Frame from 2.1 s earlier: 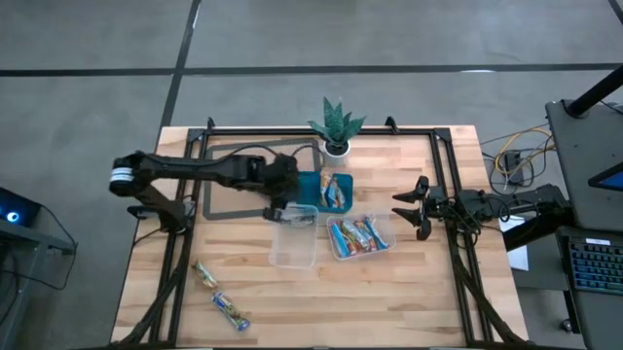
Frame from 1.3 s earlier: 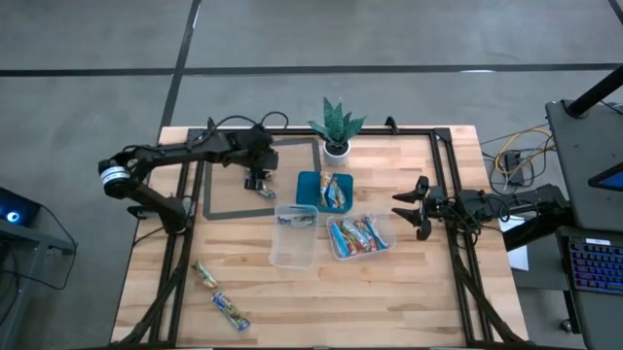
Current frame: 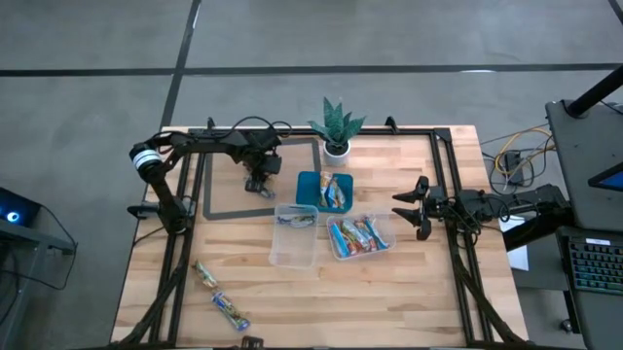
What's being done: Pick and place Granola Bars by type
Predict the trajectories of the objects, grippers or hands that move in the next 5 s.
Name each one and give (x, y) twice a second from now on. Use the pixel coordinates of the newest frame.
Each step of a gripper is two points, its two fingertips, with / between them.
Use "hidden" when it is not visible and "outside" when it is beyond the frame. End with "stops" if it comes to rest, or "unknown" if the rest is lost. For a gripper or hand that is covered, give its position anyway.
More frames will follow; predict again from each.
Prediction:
gold-wrapped granola bar: (259, 175) (259, 175) (258, 174) (252, 165) (246, 169) (253, 189) (281, 193) (305, 187) (313, 187) (318, 188) (319, 190)
robot's left gripper: (268, 170)/(266, 177) (267, 172)/(267, 174) (265, 171)/(264, 173) (261, 165)/(261, 166) (256, 163)/(256, 165) (262, 185)/(263, 186) (288, 181)/(288, 181) (311, 172)/(312, 172) (318, 174)/(318, 174) (321, 178)/(321, 178) (320, 183)/(323, 183)

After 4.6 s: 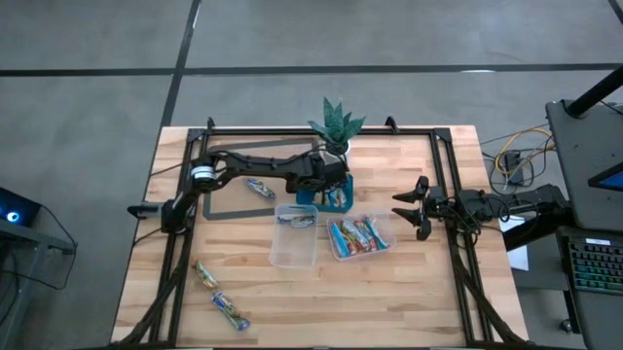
robot's left gripper: (321, 181)/(321, 181) (320, 181)/(323, 181) (317, 181)/(326, 181) (312, 177)/(324, 178) (315, 178)/(324, 186) (301, 199)/(303, 212) (269, 197)/(266, 210) (261, 175)/(257, 187) (262, 166)/(260, 178) (266, 177)/(263, 187) (268, 182)/(265, 192)

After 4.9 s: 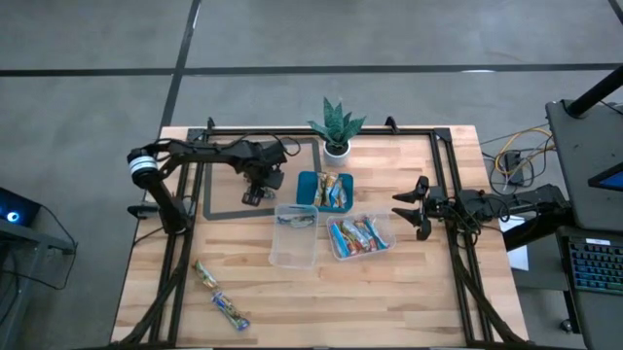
blue-wrapped granola bar: (261, 188) (261, 188) (260, 188) (255, 178) (249, 174) (241, 193) hidden hidden hidden hidden hidden
robot's left gripper: (268, 182)/(264, 192) (268, 189)/(267, 193) (268, 190)/(267, 191) (266, 176)/(266, 177) (259, 173)/(259, 173) (250, 192)/(250, 192) (253, 209)/(253, 209) (284, 218)/(284, 219) (304, 226)/(304, 227) (307, 228)/(307, 228) (309, 228)/(309, 230)

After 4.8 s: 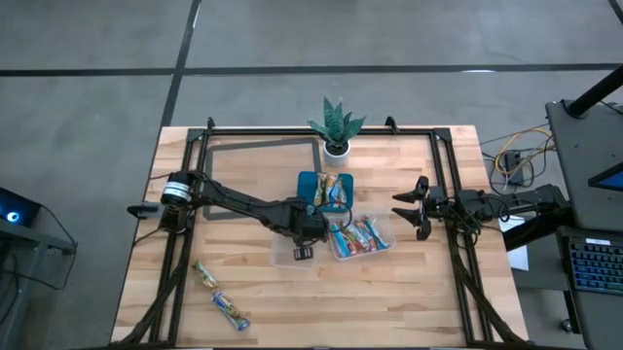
robot's left gripper: (308, 230)/(308, 231) (308, 226)/(310, 231) (303, 224)/(304, 232) (295, 253)/(292, 262) (269, 284)/(263, 293) (237, 303)/(230, 311) (234, 313)/(226, 321) (231, 309)/(224, 317) (231, 307)/(224, 315) (228, 310)/(227, 312) (233, 308)/(233, 308)

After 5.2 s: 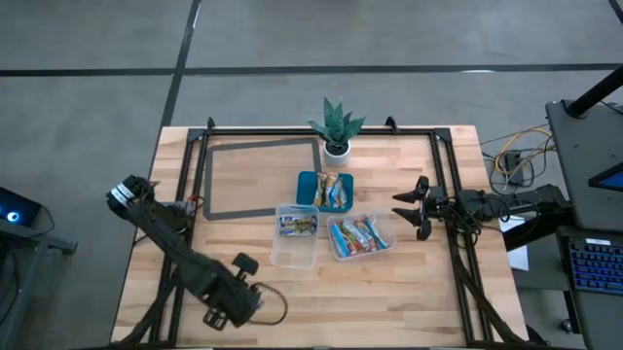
blue-wrapped granola bar: (242, 294) hidden hidden hidden (294, 238) (294, 241) stops
robot's left gripper: (242, 299)/(242, 299) (277, 255)/(277, 255) (291, 230)/(291, 230) (297, 234)/(297, 234) (296, 238)/(296, 238) (294, 243)/(294, 243) (293, 242)/(293, 245) (297, 224)/(298, 231) (284, 229)/(284, 235) (259, 248)/(257, 255) (229, 265)/(225, 272)

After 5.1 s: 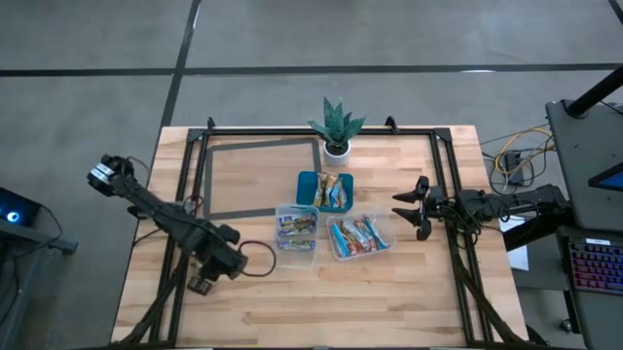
robot's left gripper: (224, 269)/(220, 275) (213, 274)/(205, 284) (213, 277)/(205, 287) (213, 282)/(206, 292) (212, 280)/(207, 288) (211, 285)/(211, 286) (228, 276)/(227, 277) (261, 252)/(261, 252) (294, 209)/(294, 209) (316, 171)/(316, 171) (312, 165)/(312, 165)

